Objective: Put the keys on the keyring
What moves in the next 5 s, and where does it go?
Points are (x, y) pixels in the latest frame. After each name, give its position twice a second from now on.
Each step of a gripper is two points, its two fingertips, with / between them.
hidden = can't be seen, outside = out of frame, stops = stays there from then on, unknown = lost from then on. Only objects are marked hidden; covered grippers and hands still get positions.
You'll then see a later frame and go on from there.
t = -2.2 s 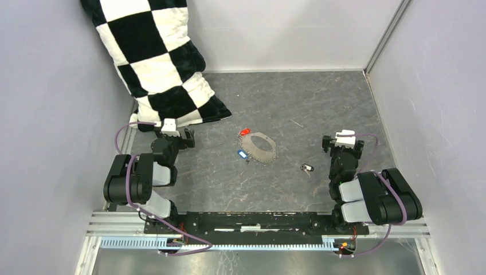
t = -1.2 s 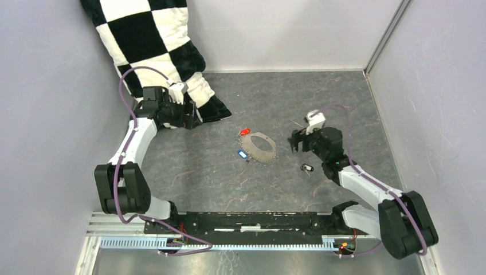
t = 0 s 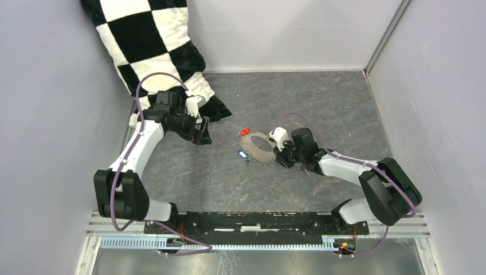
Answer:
large flat metal keyring: (258, 147) (257, 147) (257, 147) (257, 147) (255, 147) (252, 147) (245, 152) (238, 163) (231, 175) (230, 173) (230, 170)
key with red tag: (245, 132) (244, 131) (244, 131) (244, 131) (243, 131) (243, 131) (241, 147) (237, 175) (233, 204) (231, 200) (229, 194)
key with blue tag: (243, 155) (242, 155) (242, 155) (242, 155) (242, 155) (239, 154) (234, 164) (230, 183) (227, 203) (229, 200) (233, 196)
robot's left gripper: (197, 135)/(211, 142) (199, 134)/(213, 142) (200, 135)/(213, 143) (200, 137)/(214, 145) (199, 138)/(213, 146) (202, 139)/(215, 148) (220, 142)/(226, 158) (230, 151)/(230, 161) (228, 153)/(229, 162) (227, 153)/(227, 158) (226, 156)/(226, 156)
robot's right gripper: (276, 160)/(277, 158) (273, 160)/(275, 158) (271, 162)/(271, 162) (270, 163)/(277, 151) (271, 161)/(273, 156) (269, 157)/(269, 157) (250, 157)/(250, 157) (236, 159)/(236, 159) (229, 157)/(229, 157) stops

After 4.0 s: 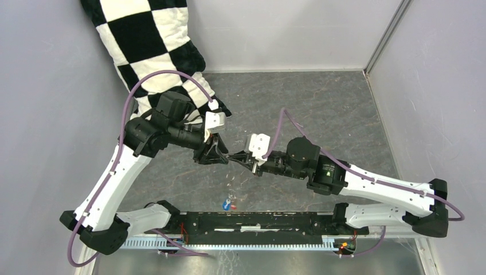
large flat metal keyring: (230, 175) (230, 172) (230, 169) (230, 166) (239, 165) (238, 163) (240, 161) (241, 159) (238, 156) (239, 160) (235, 165)
key with red tag: (233, 206) (231, 200) (229, 193) (227, 187) (244, 183) (239, 181) (238, 181) (240, 183) hidden (244, 172) (239, 181)
key with blue tag: (226, 204) (230, 200) (233, 196) (236, 192) (247, 189) (235, 186) (233, 185) (238, 184) (231, 172) hidden (235, 193)
robot's left gripper: (228, 153)/(229, 162) (226, 153)/(227, 158) (226, 156)/(226, 156) (231, 150)/(231, 150) (232, 157)/(232, 157) (230, 156)/(230, 156) (236, 154)/(236, 154) (237, 152)/(237, 154) (232, 139)/(233, 156) (231, 144)/(230, 159) (232, 149)/(232, 156)
robot's right gripper: (228, 157)/(228, 157) (227, 156)/(227, 156) (227, 155)/(227, 155) (242, 165)/(247, 147) (244, 160)/(246, 149) (237, 162)/(238, 153) (237, 160)/(238, 152) (241, 150)/(241, 150) (238, 145)/(238, 145) (241, 151)/(241, 151) (237, 155)/(237, 155)

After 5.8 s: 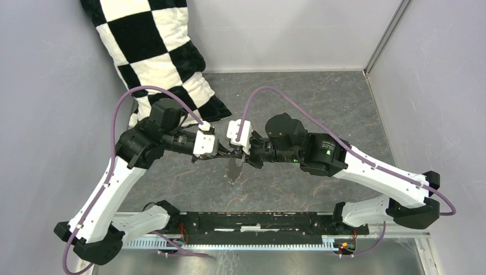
key with red tag: (238, 179) (226, 178) (233, 185) (248, 180) (249, 180) (243, 180) (241, 174) hidden (235, 182) (242, 175) (230, 181)
key with blue tag: (232, 184) (231, 185) hidden (243, 189) (242, 187) (241, 186) (240, 182) hidden hidden hidden hidden
robot's left gripper: (230, 154)/(230, 156) (228, 154)/(228, 154) (235, 155)/(235, 155) (242, 148)/(242, 148) (242, 150)/(242, 150) (237, 151)/(237, 151) (233, 150)/(233, 150) (231, 150)/(231, 150) stops
robot's right gripper: (231, 154)/(231, 154) (229, 154)/(229, 154) (246, 159)/(249, 146) (248, 156)/(250, 148) (243, 153)/(245, 147) (247, 155)/(249, 148) (245, 154)/(248, 144) (236, 153)/(239, 144) (232, 154)/(234, 147) (230, 154)/(231, 149) (229, 151)/(229, 151)

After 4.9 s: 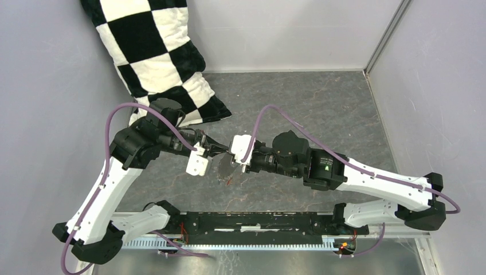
large flat metal keyring: (229, 165) (237, 161) (239, 162) (238, 166) (237, 165) (235, 164) (236, 167) (233, 168) (228, 172) (228, 172) (232, 168)
key with red tag: (229, 182) (244, 179) (245, 180) (246, 185) (242, 184) (230, 183) (242, 186) (233, 185) (228, 189) stops
key with blue tag: hidden hidden hidden hidden (242, 190) (229, 186) hidden hidden (226, 196) (220, 195) (222, 192)
robot's left gripper: (228, 151)/(228, 151) (229, 147)/(226, 156) (230, 146)/(230, 149) (230, 153)/(229, 158) (229, 154)/(227, 161) (230, 153)/(230, 156) (231, 156)/(231, 156) (230, 159)/(230, 159) (227, 160)/(227, 160) (226, 161)/(226, 161) (231, 155)/(231, 155)
robot's right gripper: (229, 151)/(229, 151) (237, 149)/(237, 149) (234, 153)/(234, 153) (233, 156)/(233, 156) (233, 155)/(233, 155) (233, 157)/(233, 157) (231, 157)/(231, 157) (232, 164)/(233, 159) (242, 167)/(244, 155) (238, 168)/(240, 157) (240, 163)/(243, 153)

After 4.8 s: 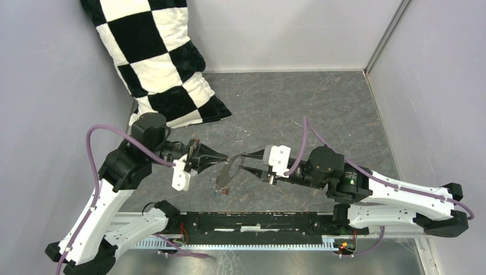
large flat metal keyring: (229, 172) (239, 160) (241, 162) (239, 162) (238, 163) (237, 162) (236, 161) (237, 162) (240, 165) (239, 168) (231, 167)
key with red tag: (225, 191) (239, 182) (251, 176) (246, 180) (241, 184) (239, 185) (239, 184) (240, 183) (244, 184) (248, 193) (242, 190)
key with blue tag: (215, 193) (237, 190) (238, 186) (237, 188) (236, 190) (236, 190) (235, 189) (240, 186) (244, 185) (237, 191) (220, 177)
robot's left gripper: (228, 159)/(228, 159) (235, 154)/(235, 154) (236, 155)/(236, 155) (235, 156)/(235, 156) (235, 155)/(235, 155) (235, 153)/(235, 153) (234, 155)/(234, 155) (233, 156)/(232, 160) (230, 152)/(230, 159) (235, 152)/(235, 157) (229, 147)/(229, 148)
robot's right gripper: (239, 165)/(241, 155) (246, 159)/(249, 149) (241, 155)/(244, 147) (237, 151)/(238, 145) (242, 151)/(244, 144) (236, 156)/(236, 152) (234, 152)/(234, 152) (233, 150)/(233, 150) (243, 148)/(243, 148) (242, 146)/(242, 146) (244, 151)/(244, 151)

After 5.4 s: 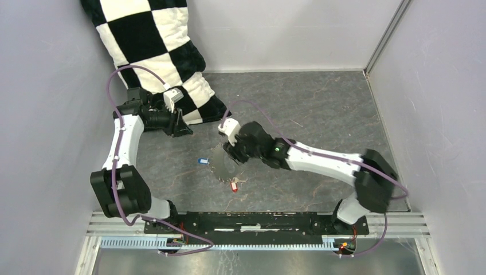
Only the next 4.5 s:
large flat metal keyring: (224, 165) (224, 165) (224, 165) (224, 165) (224, 165) (224, 164) (225, 157) (233, 165) (234, 171) (232, 164)
key with red tag: (234, 185) (234, 185) (234, 185) (234, 185) (234, 185) (234, 185) hidden (260, 210) (239, 194) (229, 177)
key with blue tag: (204, 161) (204, 161) (204, 161) (204, 161) (204, 161) (204, 161) hidden (242, 202) (228, 193) (228, 181)
robot's left gripper: (189, 129)/(193, 132) (186, 130)/(190, 134) (186, 129)/(190, 133) (186, 129)/(190, 134) (187, 130)/(191, 135) (188, 133)/(191, 137) (190, 143)/(192, 150) (214, 133)/(213, 152) (223, 144)/(221, 157) (223, 149)/(222, 158)
robot's right gripper: (229, 155)/(234, 148) (208, 143)/(217, 136) (216, 143)/(225, 138) (218, 146)/(224, 143) (217, 143)/(222, 140) (220, 140)/(220, 140) (225, 144)/(225, 144) (227, 149)/(227, 149) (227, 157)/(227, 157) (229, 155)/(229, 155)

